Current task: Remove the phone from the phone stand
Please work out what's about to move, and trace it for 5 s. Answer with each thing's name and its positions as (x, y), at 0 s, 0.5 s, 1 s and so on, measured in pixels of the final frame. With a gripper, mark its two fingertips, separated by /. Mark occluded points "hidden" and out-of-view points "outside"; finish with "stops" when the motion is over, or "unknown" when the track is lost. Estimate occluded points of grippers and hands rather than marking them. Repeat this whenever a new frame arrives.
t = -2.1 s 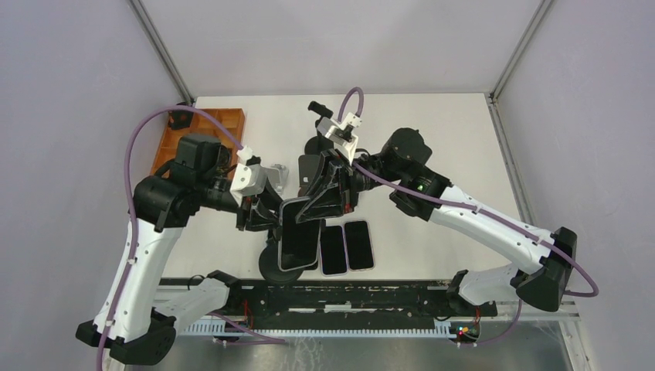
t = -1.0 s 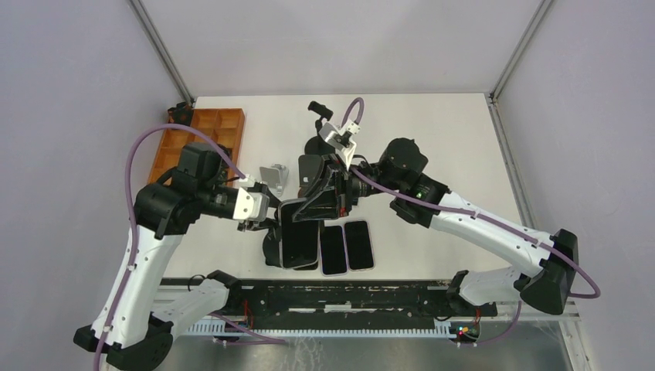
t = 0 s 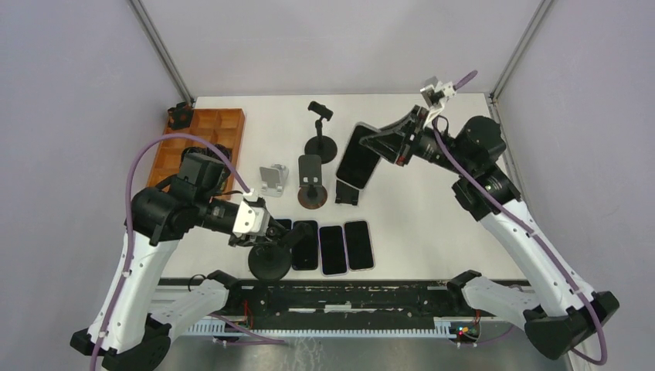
black phone with light rim: (359, 155) (385, 217) (385, 237) stops
black round-base clamp phone stand: (275, 253) (276, 251) (276, 251) (276, 250) (278, 250) (281, 248) (283, 247) (282, 247) (284, 244) (310, 223) (362, 176)
robot's left gripper: (284, 231)/(281, 243) (284, 229)/(281, 241) (284, 229)/(281, 242) (284, 228)/(282, 241) (285, 227)/(283, 240) (290, 225)/(286, 237) (290, 224)/(287, 236) (288, 224)/(285, 236) (287, 222)/(284, 235) (291, 196)/(286, 237) (281, 181)/(287, 220)
robot's right gripper: (362, 137)/(363, 134) (386, 211)/(388, 211) (380, 220)/(382, 220) (380, 216)/(395, 213) (372, 174)/(390, 166) (333, 206)/(329, 181) (302, 237)/(295, 217) (293, 232)/(291, 226) (293, 234)/(292, 228) (318, 176)/(318, 172) (369, 118)/(371, 116)

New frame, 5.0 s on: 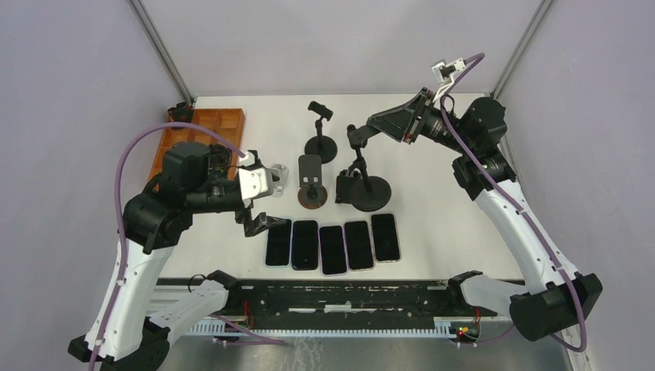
black round-base clamp phone stand: (366, 172) (384, 144) (382, 139) (382, 143) stops
robot's left gripper: (281, 180)/(287, 219) (279, 178)/(288, 216) (276, 178)/(287, 214) (273, 177)/(287, 211) (266, 167)/(286, 195) (232, 164)/(256, 176) (239, 179)/(262, 185) (239, 172)/(262, 178) stops
robot's right gripper: (370, 117)/(373, 115) (386, 94)/(389, 94) (387, 98)/(391, 97) (398, 115)/(413, 113) (417, 120)/(443, 120) (448, 179)/(477, 189) (475, 190)/(501, 209) (472, 185)/(499, 201) (459, 174)/(490, 183) (448, 177)/(479, 182) (448, 177)/(479, 182)

